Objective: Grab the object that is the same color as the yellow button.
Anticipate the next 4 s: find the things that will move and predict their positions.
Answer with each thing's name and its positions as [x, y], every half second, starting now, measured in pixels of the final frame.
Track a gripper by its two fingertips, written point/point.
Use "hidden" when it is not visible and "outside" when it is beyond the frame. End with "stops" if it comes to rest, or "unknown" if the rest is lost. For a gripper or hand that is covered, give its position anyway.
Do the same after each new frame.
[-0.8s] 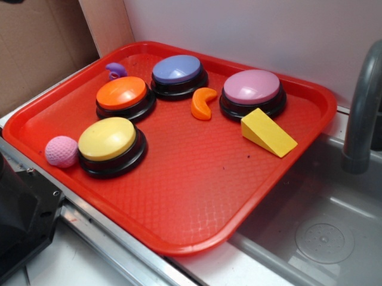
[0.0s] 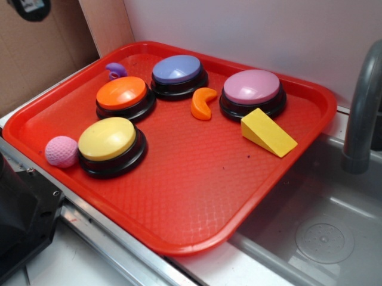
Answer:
yellow wedge block: [267, 132] [267, 132] [267, 132] [267, 132] [267, 132] [267, 132] [267, 132] [263, 130] [231, 78]
robot's right gripper: outside/[43, 13] outside/[110, 34] [186, 32]/[168, 65] [245, 58]/[218, 90] [273, 85]/[238, 115] [285, 113]/[250, 140] [287, 127]/[255, 149] [281, 129]/[254, 148] [235, 75]/[219, 98]

